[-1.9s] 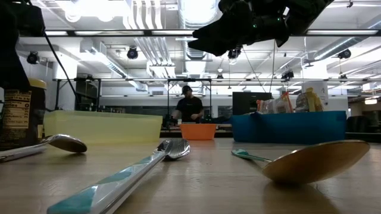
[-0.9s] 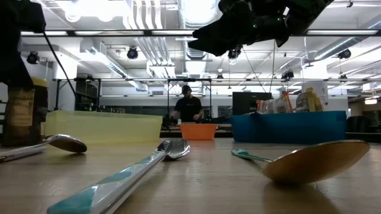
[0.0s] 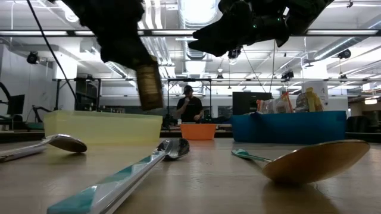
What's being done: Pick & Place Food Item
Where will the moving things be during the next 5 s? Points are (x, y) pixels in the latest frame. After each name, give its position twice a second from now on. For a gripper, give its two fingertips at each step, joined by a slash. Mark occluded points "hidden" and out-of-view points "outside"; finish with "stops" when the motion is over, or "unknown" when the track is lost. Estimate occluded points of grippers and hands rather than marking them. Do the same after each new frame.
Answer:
dark jar with yellow lid: (149, 83) (163, 95) (177, 108) (188, 118) stops
robot's left gripper: (146, 72)/(151, 65) (180, 94)/(186, 89) (185, 103)/(192, 99) (183, 103)/(193, 98) (162, 76)/(170, 65) (130, 62)/(131, 48) (125, 56)/(125, 41) (126, 52)/(126, 37) (124, 59)/(123, 45) (115, 76)/(113, 67) (109, 84)/(105, 79)

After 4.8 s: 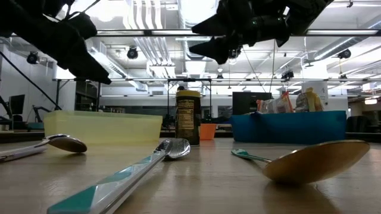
dark jar with yellow lid: (188, 118) (188, 118) (188, 118) (188, 118) (188, 118) (188, 118) (187, 118) (187, 118) (188, 118) (190, 118) (207, 105)
robot's left gripper: (111, 82)/(107, 76) (109, 84)/(105, 79) (109, 85)/(104, 79) (108, 85)/(104, 79) (108, 85)/(104, 79) (107, 87)/(103, 82) stops
robot's right gripper: (191, 31)/(188, 49) (191, 52)/(191, 65) (188, 87)/(188, 94) (185, 90)/(184, 97) (175, 98)/(176, 103) (182, 100)/(183, 105) (181, 99)/(182, 103) (183, 101)/(185, 105) (184, 102)/(185, 105) (184, 102)/(185, 106) (201, 92)/(202, 97)

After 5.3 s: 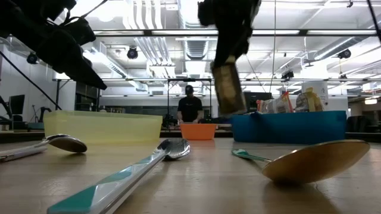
dark jar with yellow lid: (229, 86) (304, 45) (349, 21) hidden hidden hidden hidden hidden hidden hidden hidden
robot's right gripper: (217, 67)/(219, 74) (265, 16)/(271, 29) outside outside outside outside outside outside outside outside outside

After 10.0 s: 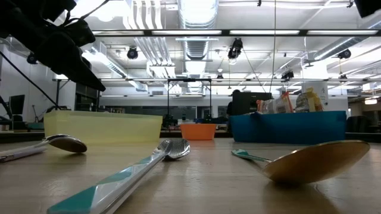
dark jar with yellow lid: hidden hidden hidden (369, 84) (347, 98) (345, 99) stops
robot's right gripper: outside outside outside outside outside outside outside outside (335, 41)/(348, 44) (260, 34)/(268, 39) (203, 46)/(207, 51)

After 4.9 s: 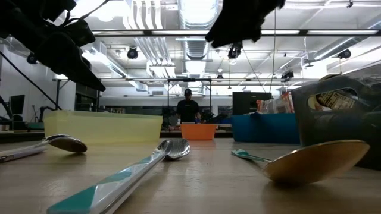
robot's left gripper: (105, 89)/(100, 85) (105, 89)/(100, 85) (104, 90)/(99, 86) (104, 90)/(98, 87) (103, 92)/(99, 85) (83, 93)/(99, 61) (36, 69)/(73, 40) outside outside outside outside
robot's right gripper: (207, 40)/(213, 45) (194, 29)/(194, 35) (201, 39)/(200, 44) stops

